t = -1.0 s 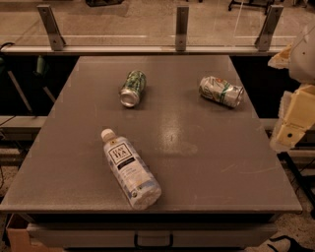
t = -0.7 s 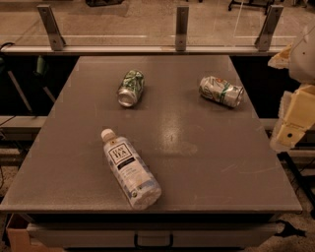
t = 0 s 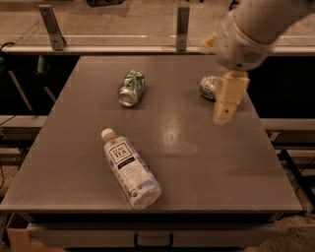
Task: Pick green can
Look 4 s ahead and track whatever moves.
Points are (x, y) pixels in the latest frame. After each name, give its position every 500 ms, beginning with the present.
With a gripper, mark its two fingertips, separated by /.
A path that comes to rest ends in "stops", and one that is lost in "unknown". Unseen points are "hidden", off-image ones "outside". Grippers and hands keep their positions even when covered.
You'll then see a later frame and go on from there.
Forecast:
green can: (131, 88) (132, 88) (133, 89) (133, 89) (132, 89) (132, 89) (131, 92) (125, 86) (124, 70)
robot gripper: (220, 122)/(201, 49) (192, 114)/(165, 45) (185, 106)/(155, 40) (175, 96)/(141, 38) (167, 92)/(127, 44) (161, 98)/(121, 62) (149, 101)/(125, 84) (141, 95)/(122, 79) (142, 82)/(124, 62)

